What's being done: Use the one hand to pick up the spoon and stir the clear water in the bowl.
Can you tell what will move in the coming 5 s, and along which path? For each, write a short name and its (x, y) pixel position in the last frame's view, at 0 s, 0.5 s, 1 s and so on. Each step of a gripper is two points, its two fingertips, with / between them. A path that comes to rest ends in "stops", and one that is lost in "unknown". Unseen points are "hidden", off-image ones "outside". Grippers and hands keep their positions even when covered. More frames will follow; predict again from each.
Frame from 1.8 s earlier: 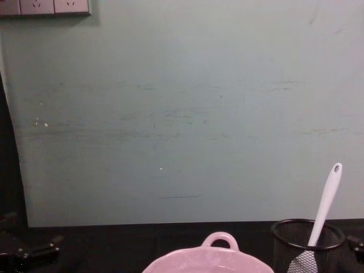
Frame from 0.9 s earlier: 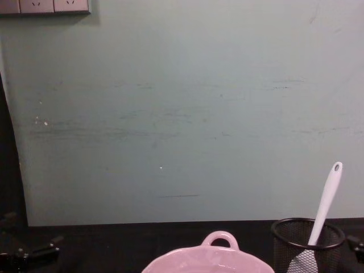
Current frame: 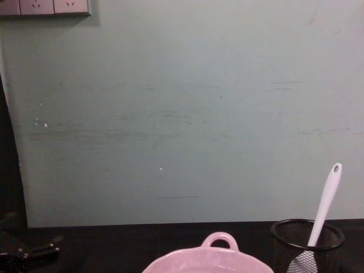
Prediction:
white silicone spatula: (317, 229) (317, 229) (317, 229) (317, 229) (317, 229) (316, 228) (319, 173) (294, 125) (229, 129) (218, 211) (197, 230)
robot's right gripper: outside (344, 170)/outside (320, 170)/(348, 191) (317, 169)/(344, 190) (322, 174)/(338, 186) (331, 179)/(335, 182) (331, 134)/(334, 136) (320, 41)/(324, 42) (237, 66)/(240, 65) (218, 153)/(222, 151) (198, 172)/(202, 170)

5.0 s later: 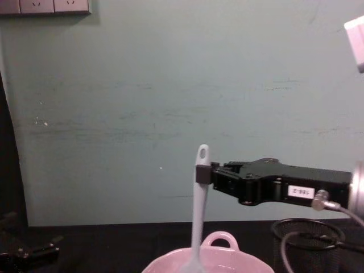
white silicone spatula: (197, 230) (190, 222) (218, 213) (199, 231) (206, 221) (216, 214) (225, 220) (193, 224) (199, 218) (219, 222) (210, 224)
robot's right gripper: (198, 172)/(202, 170) (186, 168)/(190, 165) (213, 163)/(217, 160) (198, 172)/(202, 169) (180, 162)/(185, 160) (218, 160)/(222, 157) (226, 168)/(231, 165) (184, 176)/(189, 173) (197, 166)/(202, 163) (223, 165)/(228, 163) (198, 175)/(203, 173)

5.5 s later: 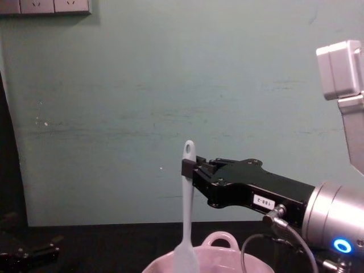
white silicone spatula: (187, 219) (230, 217) (212, 240) (183, 229) (207, 223) (217, 229) (204, 238) (218, 229) (233, 221) (212, 238) (216, 224)
robot's right gripper: (187, 165)/(193, 162) (227, 165)/(232, 163) (212, 180)/(217, 177) (176, 174)/(181, 172) (209, 163)/(214, 161) (225, 170)/(230, 168) (185, 176)/(190, 174) (203, 163)/(208, 160) (233, 163)/(238, 160) (208, 181)/(213, 178) (186, 172)/(191, 170)

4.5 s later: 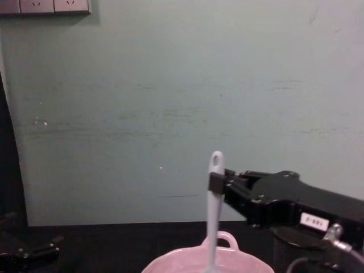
white silicone spatula: (212, 239) (216, 225) (222, 213) (218, 228) (206, 226) (217, 200) (242, 167) (297, 149) (318, 170) (320, 191) (319, 208)
robot's right gripper: (211, 180)/(216, 177) (184, 174)/(189, 171) (220, 162)/(225, 159) (222, 173)/(226, 171) (194, 172)/(200, 169) (221, 151)/(226, 149) (251, 106)/(256, 107) (323, 76)/(327, 77) (338, 113)/(342, 115) (333, 145)/(337, 147) (331, 161)/(335, 163)

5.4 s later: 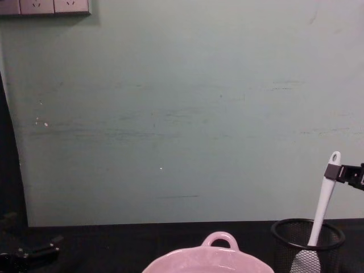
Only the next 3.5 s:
robot's right gripper: (330, 170)/(334, 172) (330, 171)/(334, 173) (321, 167)/(337, 175) (316, 164)/(344, 178) (332, 178)/outside (363, 196)/outside outside outside

